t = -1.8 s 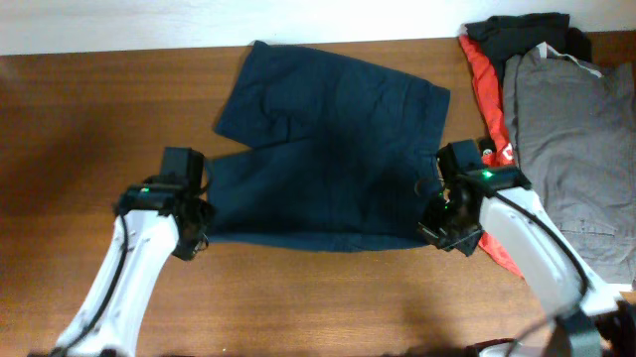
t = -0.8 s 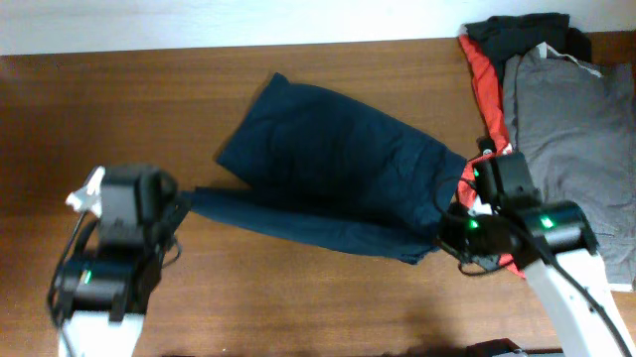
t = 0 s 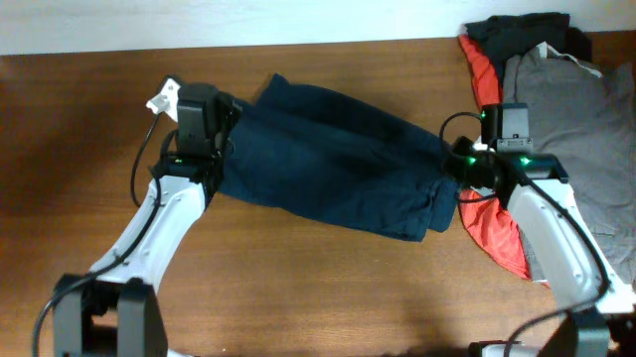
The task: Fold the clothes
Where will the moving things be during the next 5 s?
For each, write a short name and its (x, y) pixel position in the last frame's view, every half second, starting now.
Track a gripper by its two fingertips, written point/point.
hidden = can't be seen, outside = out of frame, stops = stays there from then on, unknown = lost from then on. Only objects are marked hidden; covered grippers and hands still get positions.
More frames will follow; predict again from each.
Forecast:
navy blue shorts: (330, 159) (336, 157) (352, 152) (352, 152) (352, 152) (340, 145) (323, 152) (322, 154) (322, 155) (315, 162) (305, 172)
robot's left gripper: (215, 96)/(215, 96) (226, 89)/(226, 89) (212, 100)/(233, 68) (212, 116)/(252, 98) (213, 131)/(258, 123) (204, 136)/(250, 129) (199, 135)/(246, 129) (221, 111)/(261, 117) (237, 131)/(237, 131) (234, 160)/(234, 160) (225, 200)/(230, 199)
robot's right gripper: (453, 164)/(453, 164) (449, 152)/(449, 152) (466, 127)/(493, 147) (450, 145)/(469, 152) (441, 173)/(441, 173) (410, 165)/(410, 165) (380, 181)/(380, 181) (364, 168)/(378, 166) (379, 145)/(381, 145) (381, 143)/(385, 143) (419, 130)/(435, 133)

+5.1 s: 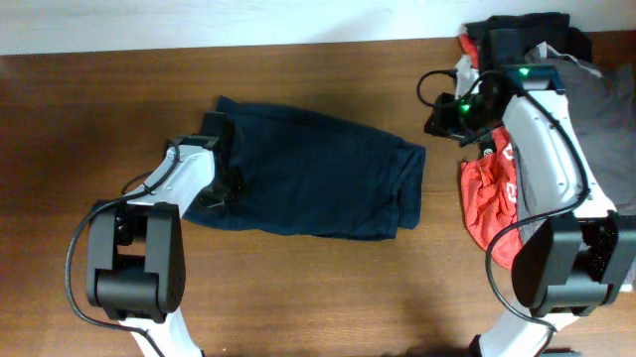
navy blue shorts: (304, 174) (303, 175) (301, 177) (296, 176) (296, 176) (296, 176) (296, 176) (305, 175) (315, 174) (317, 173) (288, 171)
robot's left gripper: (227, 203)/(230, 202) (226, 196)/(239, 193) (212, 157)/(219, 158) (202, 152)/(202, 152) (210, 162)/(210, 162) (214, 169)/(214, 169) (214, 168)/(214, 168) (214, 168)/(214, 168) (232, 173)/(232, 173) (242, 172)/(242, 172) (243, 169)/(243, 169)
robot's right gripper: (426, 128)/(443, 132) (425, 161)/(442, 169) (423, 188)/(431, 191) (420, 189)/(434, 192) (418, 188)/(436, 193) (414, 187)/(439, 192) (394, 184)/(417, 188) (392, 187)/(393, 187) (421, 186)/(422, 187) (392, 151)/(393, 151) (305, 137)/(306, 137)

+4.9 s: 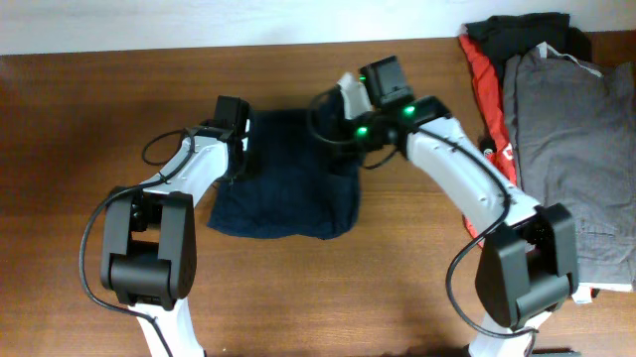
navy blue shorts: (289, 171) (281, 173) (278, 172) (259, 171) (257, 167) (257, 167) (257, 167) (257, 167) (256, 164) (251, 149) (226, 133)
robot's left gripper: (243, 169)/(243, 169) (241, 174)/(241, 174) (197, 150)/(210, 147) (163, 135)/(178, 130) (152, 135)/(167, 129) (153, 139)/(167, 133) (157, 142)/(171, 137) (183, 139)/(193, 137) (257, 159)/(257, 159) (259, 161)/(260, 161) (223, 128)/(224, 128)
robot's right gripper: (318, 140)/(320, 140) (287, 143)/(288, 143) (286, 140)/(287, 140) (254, 151)/(255, 151) (206, 179)/(237, 160) (295, 154)/(305, 153) (288, 184)/(289, 184) (328, 186)/(328, 186) (378, 161)/(379, 161) (382, 155)/(382, 155) (382, 155)/(382, 155)

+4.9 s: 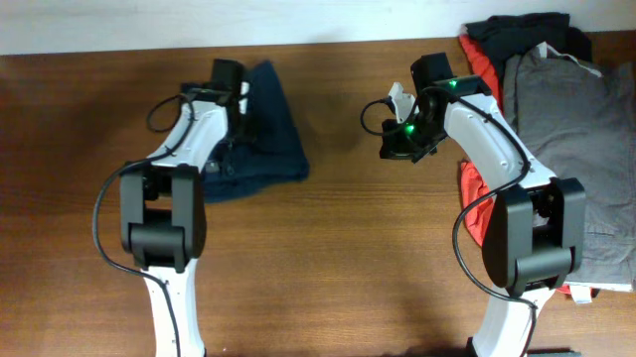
navy blue shorts: (240, 134) (173, 127) (124, 117) (122, 115) (122, 115) (122, 115) (122, 115) (118, 114) (115, 114) (115, 116) (115, 119)
robot's left gripper: (237, 131)/(238, 131) (156, 129)/(159, 125) (123, 111)/(125, 102) (118, 105)/(122, 93) (95, 96)/(121, 80) (147, 108)/(174, 110) (155, 124)/(181, 127) (153, 114)/(180, 105) (147, 120)/(186, 106) (98, 78)/(151, 65) (64, 62)/(129, 48)
robot's right gripper: (382, 155)/(382, 155) (382, 155)/(383, 155) (382, 155)/(383, 155) (381, 155)/(383, 155) (374, 153)/(389, 153) (373, 153)/(391, 153) (372, 153)/(391, 153) (372, 153)/(391, 153) (364, 151)/(401, 149) (383, 89)/(429, 81) (414, 36)/(475, 21)

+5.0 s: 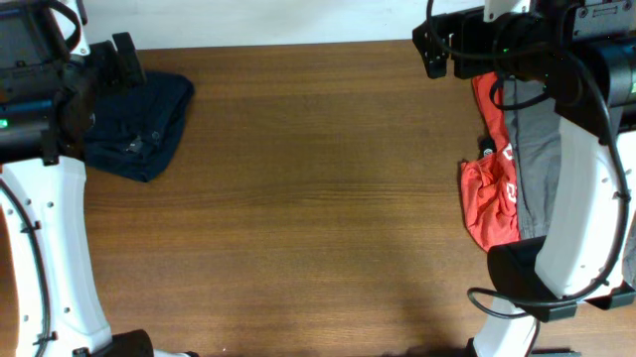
robot's left gripper: (64, 62)/(129, 48) (65, 63)/(130, 49) (65, 63)/(130, 49) (65, 63)/(129, 49) (65, 63)/(130, 49) (65, 63)/(130, 49) (65, 63)/(130, 49) (65, 63)/(130, 49) (65, 88)/(135, 76) (140, 190)/(199, 191) (147, 221)/(201, 214)
robot's right gripper: (414, 36)/(475, 21) (419, 36)/(481, 20) (455, 14)/outside (451, 137)/(513, 121) (436, 215)/(488, 203) (434, 221)/(486, 209) stops

